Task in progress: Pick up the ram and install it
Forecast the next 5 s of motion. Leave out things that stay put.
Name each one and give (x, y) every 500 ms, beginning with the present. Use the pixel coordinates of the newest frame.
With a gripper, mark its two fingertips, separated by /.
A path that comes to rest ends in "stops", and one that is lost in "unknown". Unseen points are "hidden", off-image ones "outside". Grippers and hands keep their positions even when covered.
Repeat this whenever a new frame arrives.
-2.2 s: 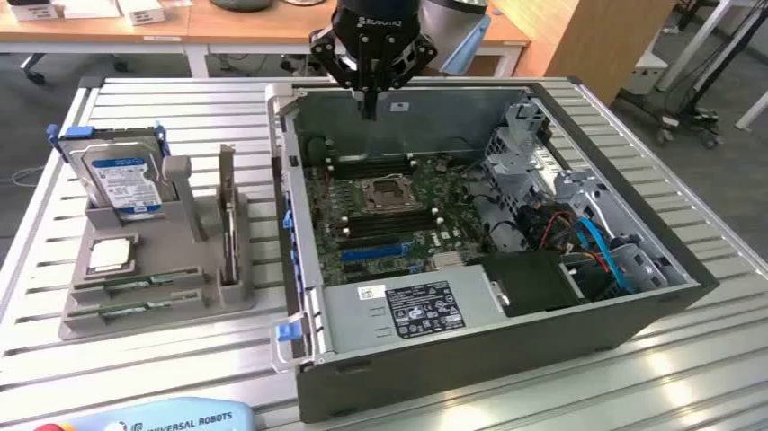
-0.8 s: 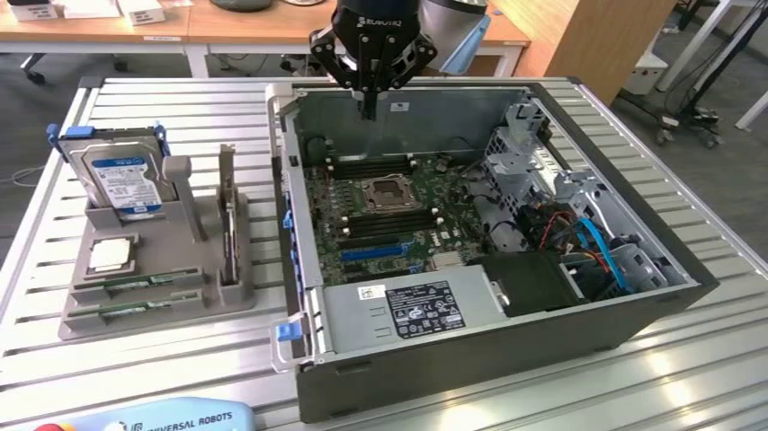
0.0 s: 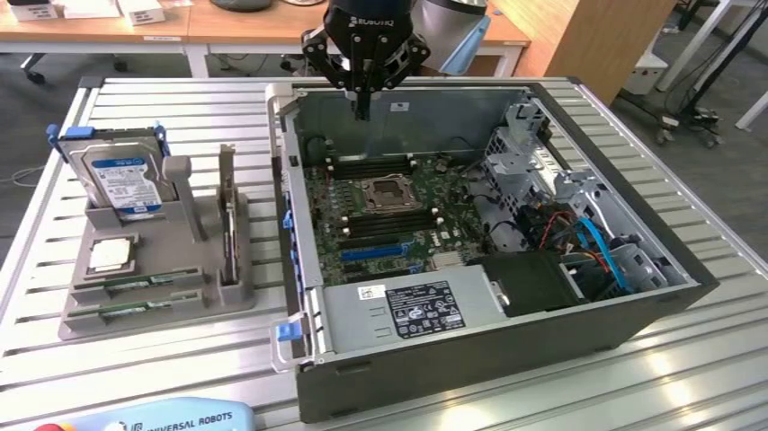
gripper: (361, 115)/(361, 115) (361, 115)/(361, 115) (361, 115)/(361, 115) (360, 115)/(360, 115) (351, 115)/(351, 115) (340, 116)/(340, 116) (329, 116)/(329, 116) (320, 117)/(320, 117) (312, 117)/(311, 117) (302, 117)/(302, 117) (292, 118)/(292, 118)

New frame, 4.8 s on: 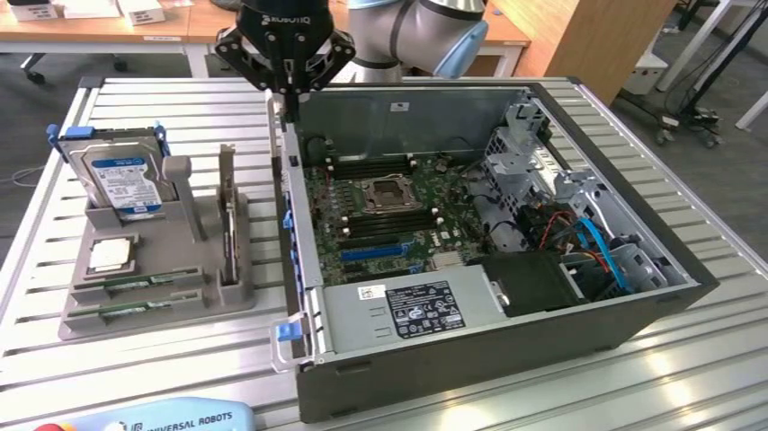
gripper: (296, 117)/(296, 117) (286, 118)/(286, 118) (275, 118)/(274, 118) (263, 119)/(262, 119) (250, 119)/(250, 119) (236, 120)/(235, 120) (222, 120)/(221, 120) (202, 121)/(202, 121) (185, 121)/(184, 121) (168, 122)/(168, 122) (151, 123)/(151, 123)

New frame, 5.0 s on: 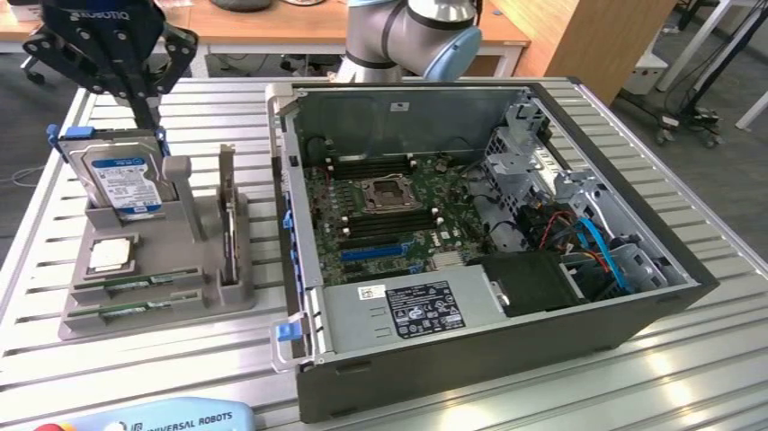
gripper: (151, 123)/(151, 123) (135, 124)/(134, 124) (123, 124)/(122, 124) (120, 124)/(120, 124) (119, 125)/(119, 125) (118, 129)/(118, 129) (117, 134)/(117, 134) stops

